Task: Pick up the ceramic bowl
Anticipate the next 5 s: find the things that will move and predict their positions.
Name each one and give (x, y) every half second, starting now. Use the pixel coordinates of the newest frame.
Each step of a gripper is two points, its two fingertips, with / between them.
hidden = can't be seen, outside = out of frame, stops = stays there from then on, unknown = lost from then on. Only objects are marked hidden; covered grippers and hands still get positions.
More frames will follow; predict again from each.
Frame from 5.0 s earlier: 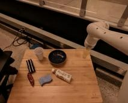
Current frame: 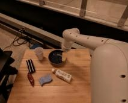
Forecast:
robot's right gripper: (63, 61)/(62, 50) (62, 61)/(61, 50) (61, 62)/(60, 52) (60, 67)/(59, 57) (58, 66)/(57, 59) (58, 63)/(57, 60) (58, 61)/(57, 58) (59, 65)/(57, 57) (59, 66)/(57, 57) (60, 67)/(57, 58) (59, 67)/(57, 60)

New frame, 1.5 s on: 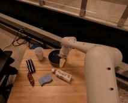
dark ceramic bowl: (57, 58) (57, 57) (57, 57) (57, 56) (57, 56) (57, 56) (57, 56) (57, 56) (57, 55) stops
robot's right gripper: (60, 67)/(59, 57) (58, 66)/(57, 59) (58, 63)/(57, 60) (58, 61)/(57, 58) (59, 65)/(57, 57) (59, 66)/(57, 57) (60, 67)/(57, 58) (59, 67)/(57, 60) (58, 63)/(58, 61) (59, 60)/(58, 58) (58, 60)/(58, 58)

